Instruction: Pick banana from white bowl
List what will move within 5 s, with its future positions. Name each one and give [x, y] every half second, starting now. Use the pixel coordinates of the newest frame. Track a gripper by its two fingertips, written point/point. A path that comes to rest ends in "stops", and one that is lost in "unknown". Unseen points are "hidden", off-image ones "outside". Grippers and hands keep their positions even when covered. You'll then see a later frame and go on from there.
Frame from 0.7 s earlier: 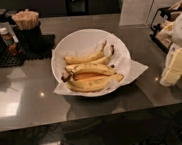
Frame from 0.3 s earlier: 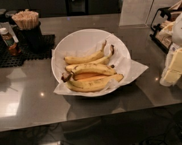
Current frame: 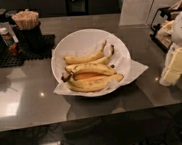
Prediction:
robot gripper: [158, 33]/[162, 83] [136, 27]/[150, 81] [121, 26]/[140, 79] [109, 28]/[130, 77] [98, 29]/[121, 75] [91, 38]/[112, 77] [85, 46]/[103, 80] [81, 51]/[98, 81] [85, 51]/[99, 81] [88, 53]/[99, 79] [88, 57]/[96, 77]

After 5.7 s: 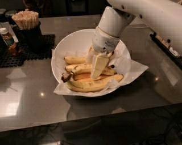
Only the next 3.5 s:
spotted yellow banana: [93, 69] [92, 70] [93, 69] [94, 69] [95, 68] [106, 63] [114, 60] [118, 59]
robot gripper: [88, 62]/[93, 78] [86, 63]/[90, 76] [86, 63]/[90, 74] [87, 62]/[90, 73] [87, 61]/[91, 71] [98, 54]/[102, 67] [105, 48]/[111, 64] [109, 45]/[116, 63]

